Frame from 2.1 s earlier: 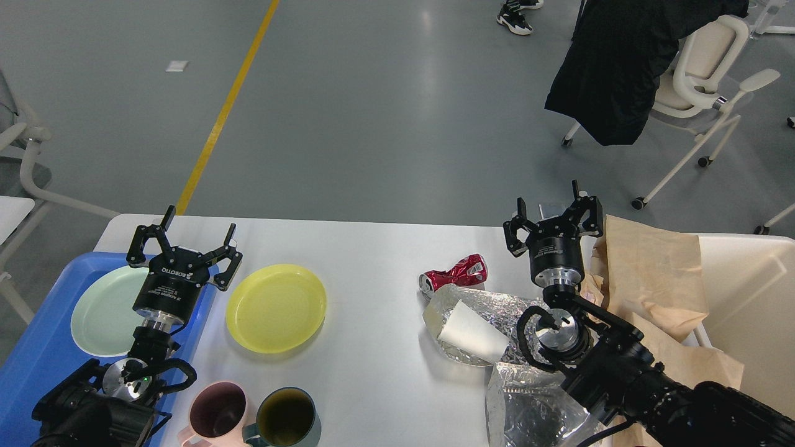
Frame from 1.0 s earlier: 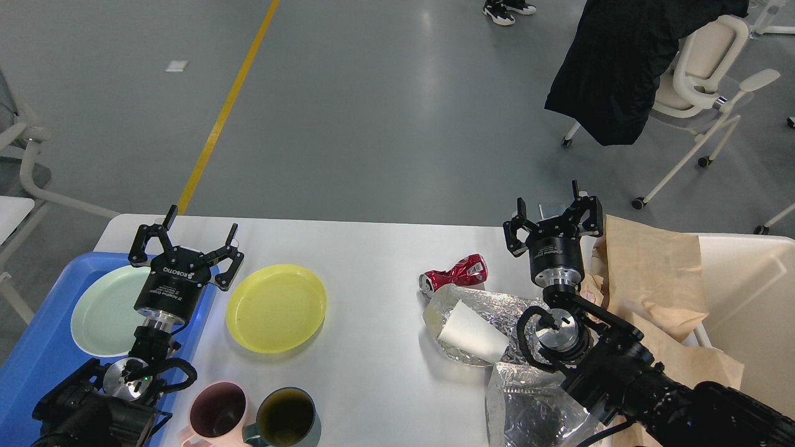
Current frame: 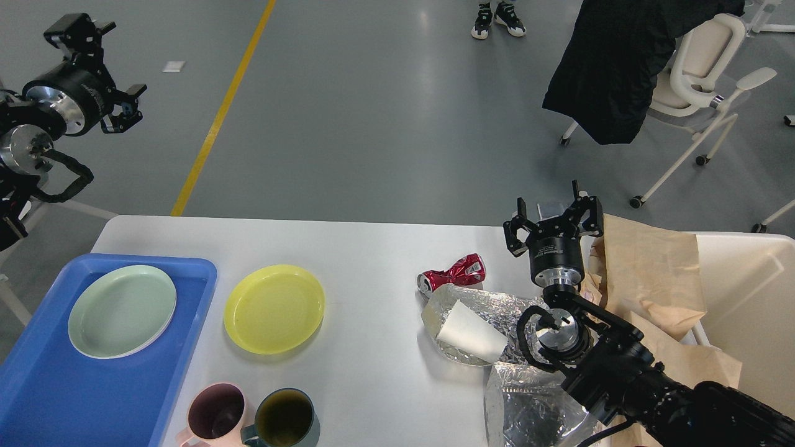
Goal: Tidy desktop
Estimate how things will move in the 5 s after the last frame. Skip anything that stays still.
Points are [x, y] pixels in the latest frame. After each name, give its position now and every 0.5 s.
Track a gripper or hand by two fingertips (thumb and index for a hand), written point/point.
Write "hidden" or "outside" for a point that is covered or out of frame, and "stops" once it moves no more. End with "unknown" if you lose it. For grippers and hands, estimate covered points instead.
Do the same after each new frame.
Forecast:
robot's left gripper: [108, 29]/[137, 86] [250, 59]/[211, 94] [251, 206]/[197, 227] [214, 268]/[149, 289] [182, 345]/[117, 354] [186, 390]/[125, 389] [193, 399]/[141, 396] [196, 409]/[153, 407] [208, 412]/[162, 410] [203, 396]/[138, 393] [218, 325]/[156, 322]

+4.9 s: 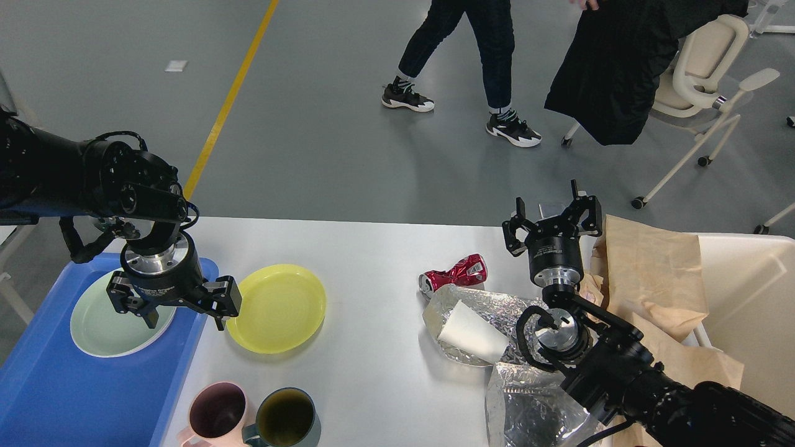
white office chair with black jacket: [665, 89] [665, 83] [680, 60] [692, 45] [702, 32] stops
hand on the right: [583, 7]/[595, 9] [648, 5]/[661, 12] outside outside outside outside outside outside outside outside outside
robot's left gripper: [218, 323]/[156, 320] [220, 328]/[158, 325] [220, 342]/[159, 339] [219, 362]/[157, 360] [233, 390]/[172, 387] [206, 385]/[147, 376] [212, 407]/[156, 398] [210, 414]/[160, 407] [209, 420]/[164, 415] [192, 420]/[182, 419] [185, 415]/[185, 415]

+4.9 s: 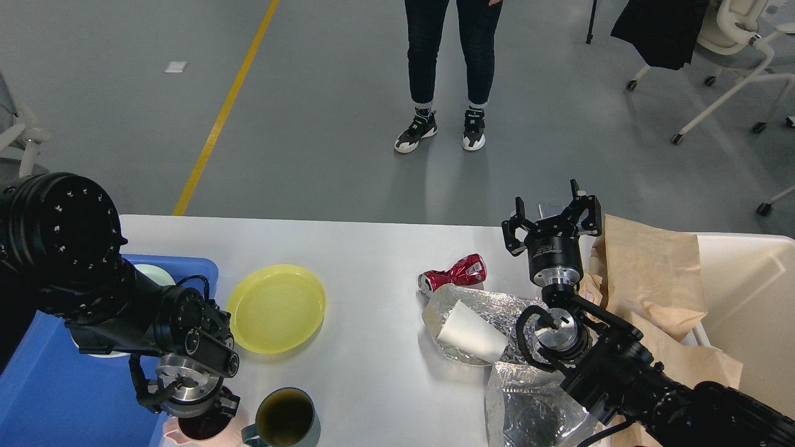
pink mug: [204, 425] [202, 408] [108, 380] [40, 379] [17, 402] [25, 396] [15, 402] [10, 409] stops
hand on the right: outside outside [483, 1]/[482, 9] [493, 3]/[492, 13] [502, 6]/[504, 17] stops
robot's left gripper: [186, 415]/[186, 415] [176, 402]/[176, 402] [98, 372]/[98, 372] outside outside outside outside outside [8, 399]/outside [12, 358]/outside [167, 272]/[102, 282]

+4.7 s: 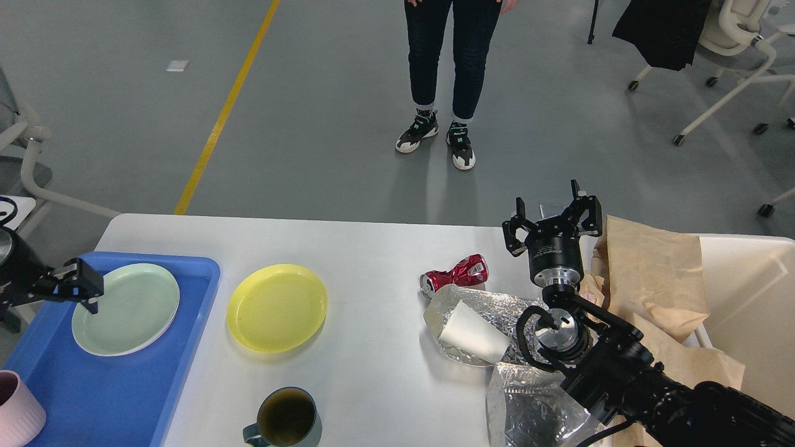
teal mug: [286, 418] [285, 421] [285, 424] [283, 432] [283, 433] [282, 433] [282, 433] [280, 434] [268, 437] [253, 426] [215, 397]
hand on the left: outside outside outside [403, 4]/[399, 10] [359, 6]/[356, 14] [312, 9]/[311, 19] [211, 65]/[204, 82] [85, 177]/[71, 201] [15, 350]/[3, 362] [34, 369]/[15, 376] outside
hand on the right: [497, 3]/[502, 12] [497, 8]/[502, 18] [497, 13]/[502, 24] [490, 19]/[492, 30] [429, 24]/[433, 37] [369, 37]/[374, 50] [339, 69]/[345, 82] [316, 85]/[323, 97] [238, 61]/[244, 70] [225, 50]/[234, 58] [236, 58]/[246, 67]
robot's left gripper: [74, 319]/[0, 336] [203, 277]/[142, 279] [288, 361]/[236, 349] [296, 401]/[246, 387] [291, 411]/[241, 394] [276, 432]/[228, 415] [273, 430]/[234, 419] [258, 437]/[247, 434] [237, 437]/[237, 437] [222, 423]/[222, 423] [181, 382]/[181, 382]

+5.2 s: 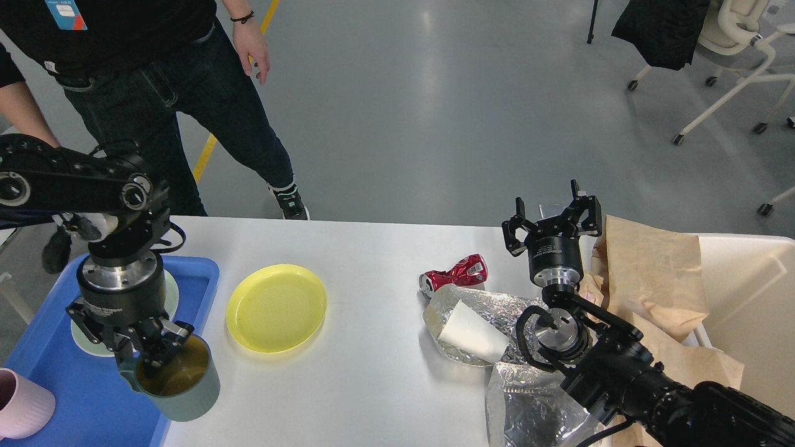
teal mug: [175, 377] [117, 405] [91, 418] [101, 421] [97, 414] [88, 418] stops
hand on the left: outside [113, 97]/[112, 110] [150, 67]/[153, 79] [143, 32]/[143, 43] [144, 22]/[144, 32] [143, 19]/[144, 29] [142, 19]/[144, 29] [144, 18]/[145, 28] [148, 16]/[149, 26] [154, 16]/[156, 26] [162, 15]/[165, 26]
hand on the right: [247, 72]/[260, 82] [256, 88]/[266, 104] [276, 53]/[286, 68] [239, 36]/[246, 52] [237, 23]/[246, 38] [228, 21]/[239, 36] [227, 21]/[237, 36] [226, 20]/[236, 36] [230, 18]/[240, 34] [246, 15]/[255, 29] [265, 11]/[275, 23]
robot's left gripper: [137, 364]/[137, 364] [74, 395]/[74, 395] [25, 434]/[25, 434] [63, 435]/[63, 435] [70, 421]/[38, 428] [87, 411]/[13, 429] [101, 315]/[30, 334] [175, 275]/[122, 303] [236, 308]/[187, 331] [254, 314]/[210, 341] [248, 331]/[208, 359]

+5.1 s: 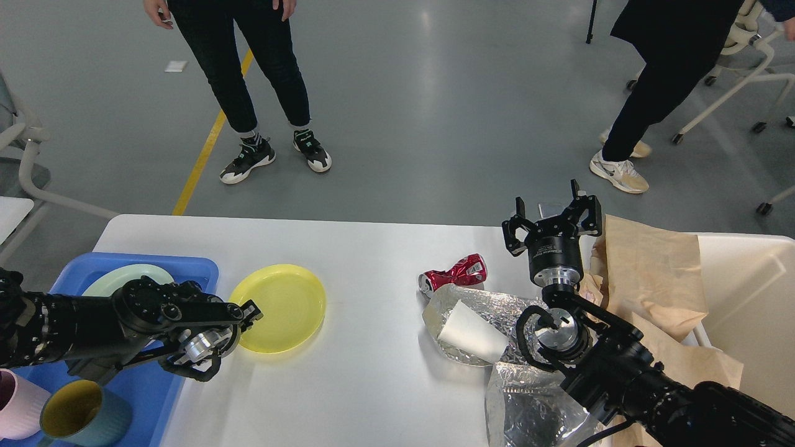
yellow plate: [277, 308] [277, 308] [279, 305] [284, 315] [283, 315] [272, 289] [246, 262] [176, 274] [108, 286] [114, 298] [122, 306]
hand on the left: [169, 16]/[171, 27] [205, 11]/[207, 21] [214, 9]/[217, 19] [205, 15]/[209, 25] [198, 22]/[202, 32] [195, 24]/[197, 34] [188, 25]/[188, 34] [185, 27]/[185, 36] [183, 29]/[183, 37] [196, 29]/[193, 36] [286, 8]/[279, 16]
hand on the right: [275, 7]/[283, 20] [308, 4]/[313, 15] [323, 3]/[327, 11] [309, 3]/[313, 12] [300, 4]/[305, 15] [299, 5]/[303, 15] outside outside outside outside outside
robot's left gripper: [240, 327]/[203, 355] [244, 339]/[225, 355] [249, 338]/[240, 345] [246, 348]/[241, 352] [240, 350]/[240, 350] [226, 304]/[226, 304] [193, 267]/[193, 267] [90, 291]/[90, 291] [38, 309]/[38, 309] [52, 322]/[47, 325] [74, 306]/[24, 340]

